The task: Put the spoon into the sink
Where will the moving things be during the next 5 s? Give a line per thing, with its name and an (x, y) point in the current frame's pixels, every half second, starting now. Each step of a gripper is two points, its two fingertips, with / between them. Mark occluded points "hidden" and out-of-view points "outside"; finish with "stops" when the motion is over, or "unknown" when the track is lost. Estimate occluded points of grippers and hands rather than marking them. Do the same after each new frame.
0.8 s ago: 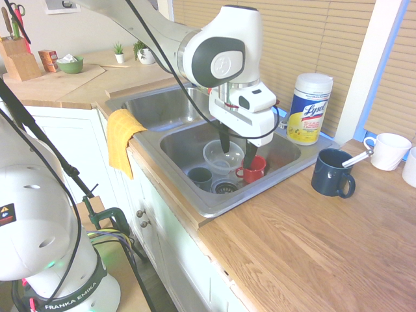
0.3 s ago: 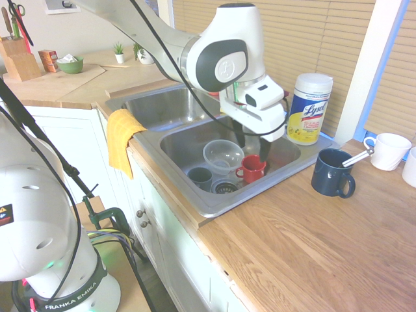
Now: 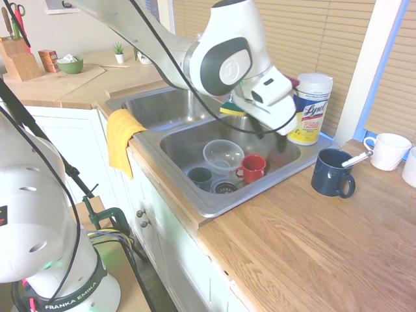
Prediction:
metal spoon with white handle: (348, 163) (348, 163) (348, 163) (348, 163) (348, 163) (348, 163) (348, 163) (350, 155) (352, 147) (347, 137) (309, 120)
gripper: (285, 147)/(266, 133) (318, 144)/(301, 126) (351, 150)/(337, 129) (361, 156)/(347, 135) (369, 163)/(356, 141) (370, 165)/(358, 146) (367, 162)/(360, 152) (365, 156)/(364, 154) (366, 149)/(366, 149) (381, 122)/(381, 121) (338, 94)/(337, 94)

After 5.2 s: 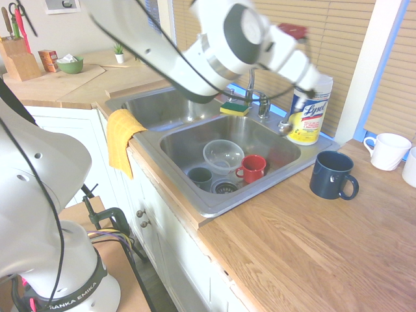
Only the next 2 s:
metal spoon with white handle: (294, 113) (254, 127) (252, 157) (257, 173) (261, 172)
gripper: (308, 92)/(307, 92) (262, 103)/(261, 103) (262, 138)/(262, 138) (267, 153)/(266, 153) (271, 151)/(270, 151)

